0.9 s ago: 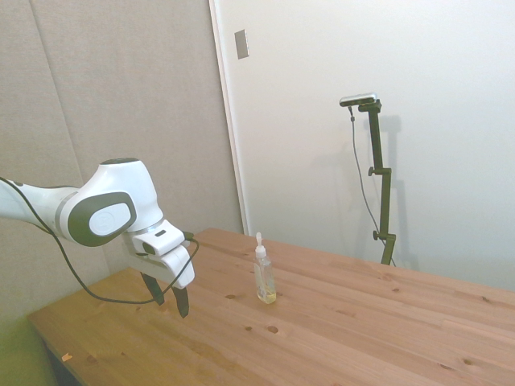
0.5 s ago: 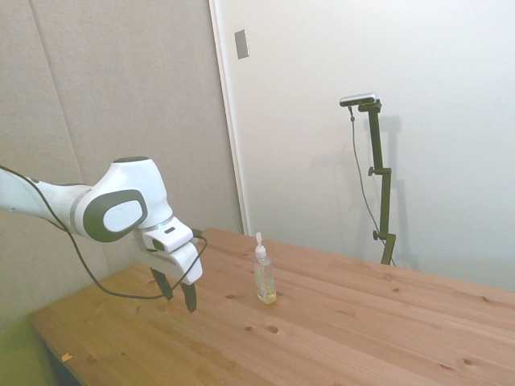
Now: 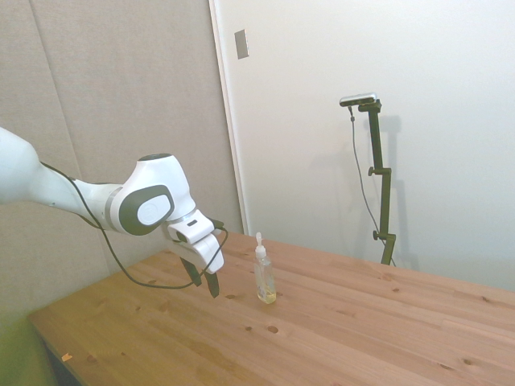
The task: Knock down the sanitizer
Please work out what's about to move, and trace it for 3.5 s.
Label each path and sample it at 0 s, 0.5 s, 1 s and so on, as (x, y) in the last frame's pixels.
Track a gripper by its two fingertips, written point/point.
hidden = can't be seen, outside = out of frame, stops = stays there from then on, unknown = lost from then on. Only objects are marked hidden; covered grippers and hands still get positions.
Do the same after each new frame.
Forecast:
clear sanitizer pump bottle: (264, 273) (264, 273) (264, 273) (266, 273) (299, 280) stops
gripper: (215, 293)/(197, 281) (230, 276)/(220, 269) (236, 266)/(234, 265) (253, 262)/(253, 262) (282, 258)/(282, 258) (286, 255)/(286, 255) (260, 261)/(259, 260) (240, 273)/(233, 268)

